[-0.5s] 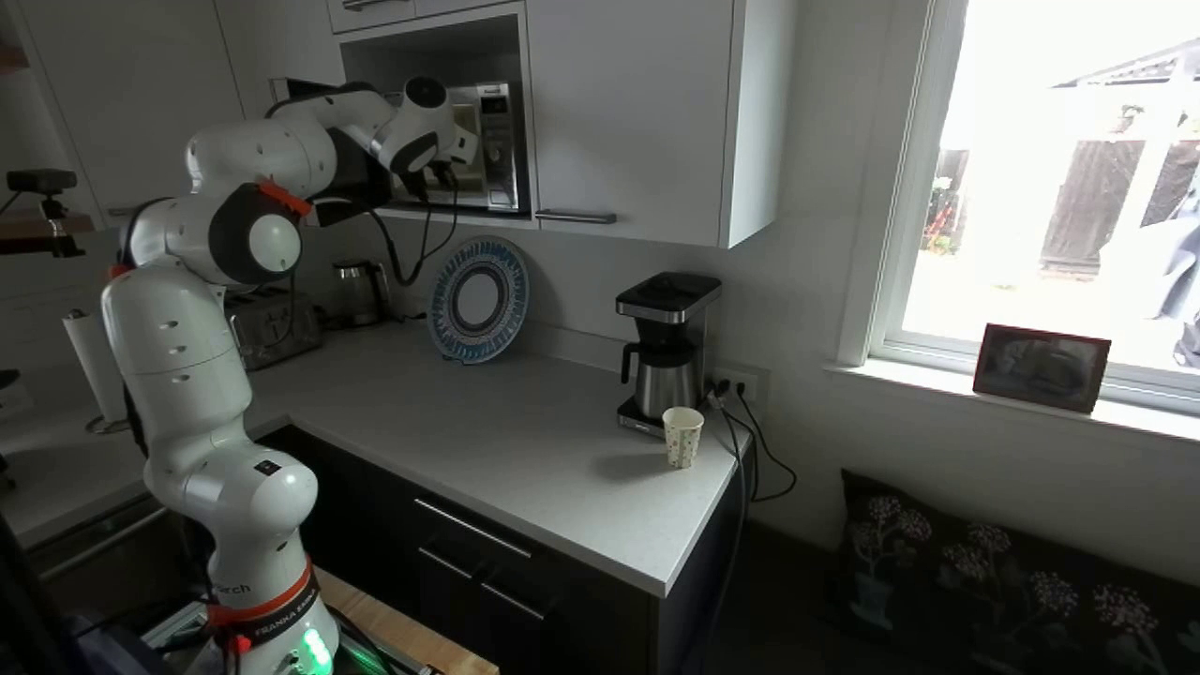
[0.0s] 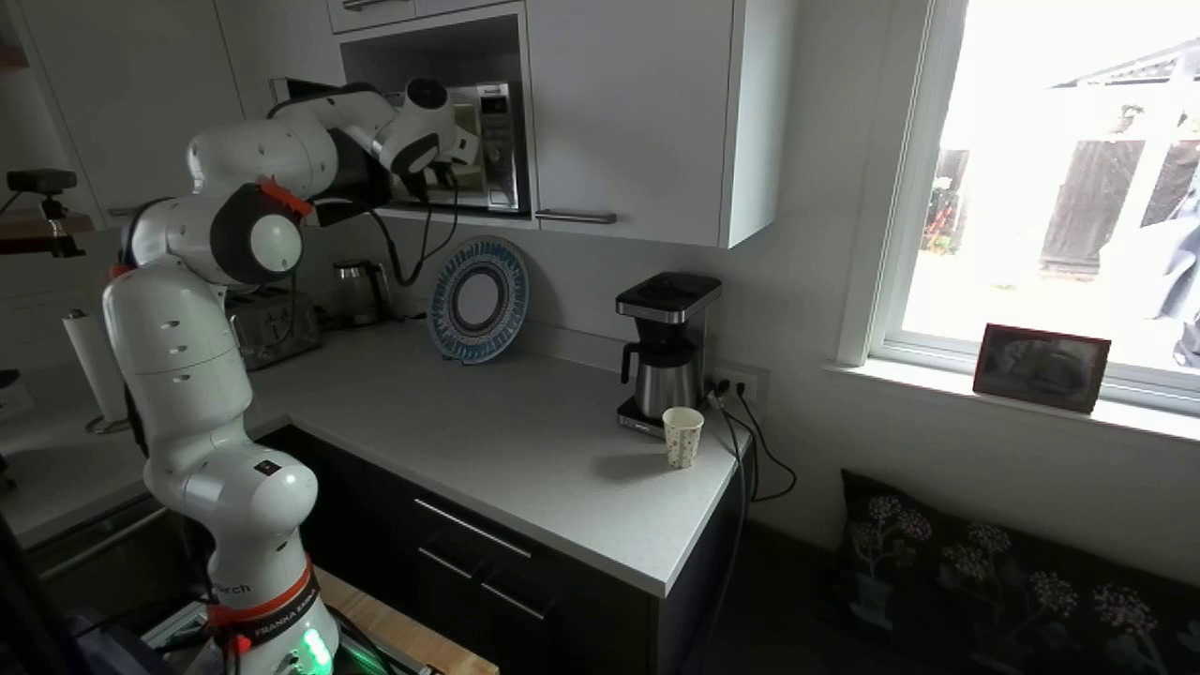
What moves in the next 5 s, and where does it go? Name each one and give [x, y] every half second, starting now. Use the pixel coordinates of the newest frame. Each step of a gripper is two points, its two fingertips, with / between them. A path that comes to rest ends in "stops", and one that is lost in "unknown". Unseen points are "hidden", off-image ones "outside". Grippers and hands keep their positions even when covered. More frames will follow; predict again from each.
gripper: [444, 183]/[444, 182] [431, 165]/[431, 165] [407, 153]/[407, 152] [390, 163]/[389, 162] [385, 175]/[385, 175] [386, 180]/[386, 179] [392, 217]/[391, 217] [393, 271]/[393, 271] [416, 321]/[416, 321] [416, 318]/[416, 318] [441, 346]/[440, 345]

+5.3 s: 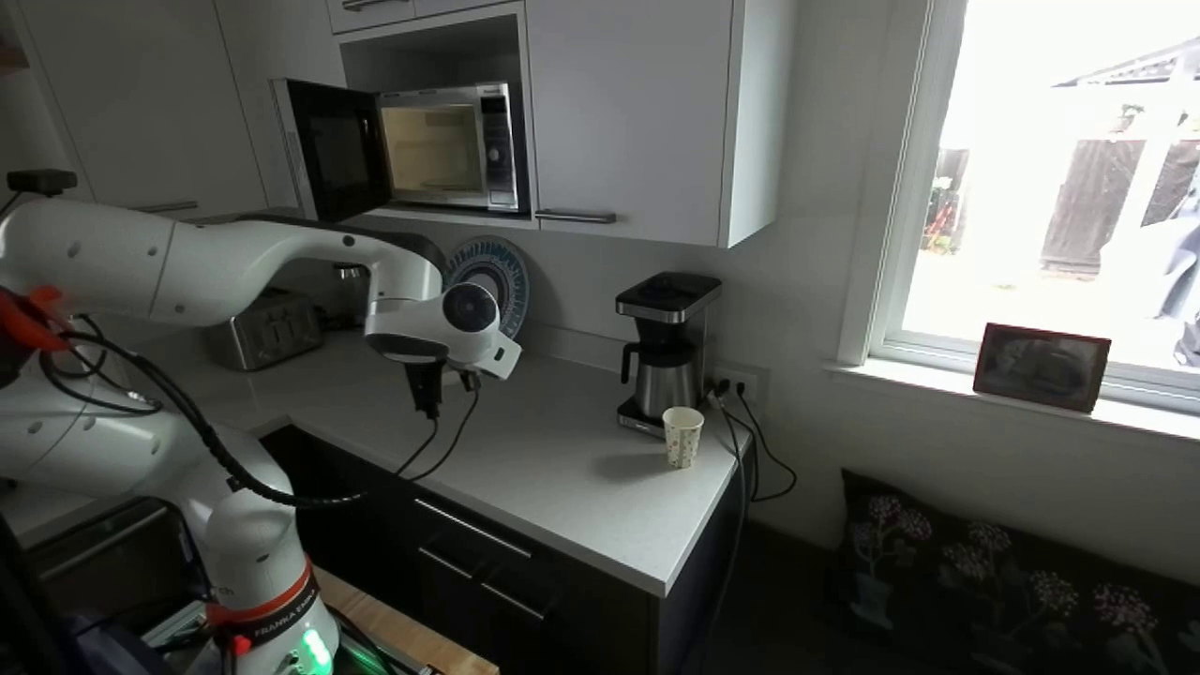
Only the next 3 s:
gripper: [463, 373]/[463, 372] [481, 406]/[481, 406] [484, 432]/[484, 432] [500, 457]/[494, 436] [525, 450]/[507, 414] [528, 403]/[499, 379] [506, 365]/[473, 347]

